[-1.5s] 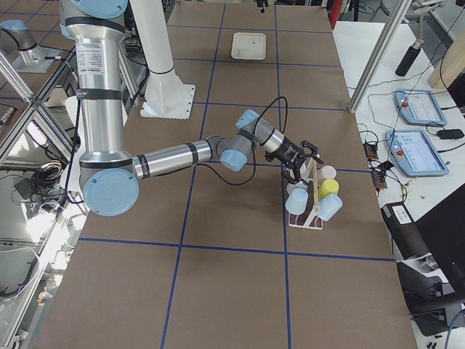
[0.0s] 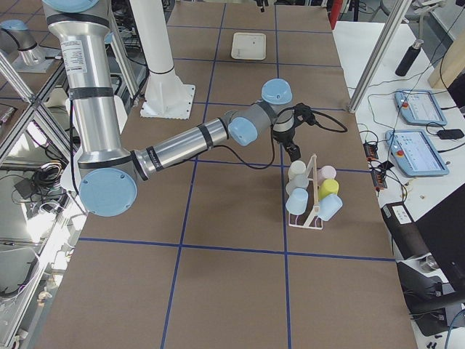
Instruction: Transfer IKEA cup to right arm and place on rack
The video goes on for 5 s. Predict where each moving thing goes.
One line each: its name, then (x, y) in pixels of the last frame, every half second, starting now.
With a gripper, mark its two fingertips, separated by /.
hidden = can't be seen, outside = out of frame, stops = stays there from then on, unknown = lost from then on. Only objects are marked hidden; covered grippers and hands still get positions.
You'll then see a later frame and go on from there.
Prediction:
robot's left gripper: (267, 5)/(263, 11) (267, 5)/(263, 11) (266, 2)/(261, 9) outside outside outside outside outside stops
robot's right gripper: (280, 144)/(293, 160) (269, 176)/(274, 197) (253, 205)/(253, 228) (249, 216)/(247, 238) (243, 218)/(241, 242) (243, 217)/(242, 242) (245, 215)/(245, 239) (245, 213)/(245, 237) stops

